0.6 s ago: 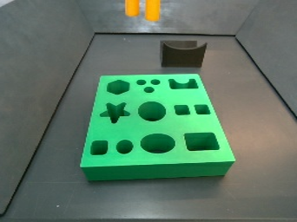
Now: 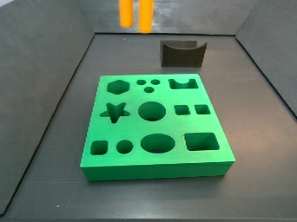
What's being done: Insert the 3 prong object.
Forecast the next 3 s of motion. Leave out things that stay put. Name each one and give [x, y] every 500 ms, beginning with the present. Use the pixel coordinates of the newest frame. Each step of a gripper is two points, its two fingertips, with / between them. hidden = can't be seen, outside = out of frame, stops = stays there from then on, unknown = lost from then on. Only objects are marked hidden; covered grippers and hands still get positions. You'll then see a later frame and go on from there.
orange three-prong peg: [136, 5] [140, 22] [148, 43] [145, 51] [147, 61] [151, 67] [151, 73]
gripper: outside [152, 17]/[130, 16] [157, 43]/[139, 39] [152, 50]/[136, 45] [153, 60]/[137, 55] [160, 66]/[145, 62] [157, 80]/[142, 75]

